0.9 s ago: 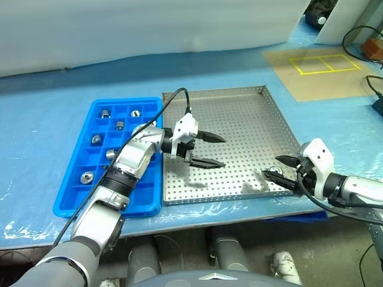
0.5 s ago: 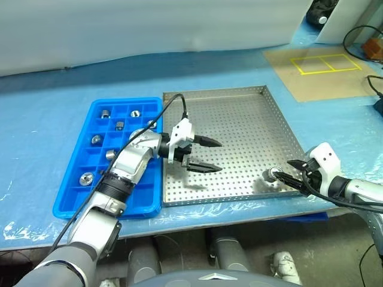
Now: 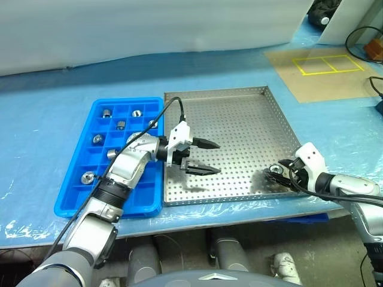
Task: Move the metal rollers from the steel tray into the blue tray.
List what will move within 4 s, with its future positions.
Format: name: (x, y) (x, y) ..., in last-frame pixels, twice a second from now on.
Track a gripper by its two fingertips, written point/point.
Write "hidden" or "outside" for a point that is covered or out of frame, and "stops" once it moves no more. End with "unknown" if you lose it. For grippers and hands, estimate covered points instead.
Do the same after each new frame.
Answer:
metal roller: (275, 172) (276, 169) (248, 152) (201, 142) (170, 166) (162, 182) (167, 189) (161, 190) (155, 192)
left gripper: (220, 147)/(221, 171) (218, 147)/(218, 171) (199, 142)/(202, 165) (165, 139)/(171, 163) (141, 148)/(150, 174) (139, 148)/(151, 171) (148, 142)/(159, 165) (165, 135)/(174, 157) (183, 128)/(189, 149)
right gripper: (278, 161)/(264, 171) (275, 162)/(266, 169) (244, 146)/(239, 155) (196, 135)/(193, 147) (162, 161)/(164, 174) (154, 173)/(158, 189) (164, 161)/(168, 183) (196, 143)/(192, 162) (228, 124)/(217, 140)

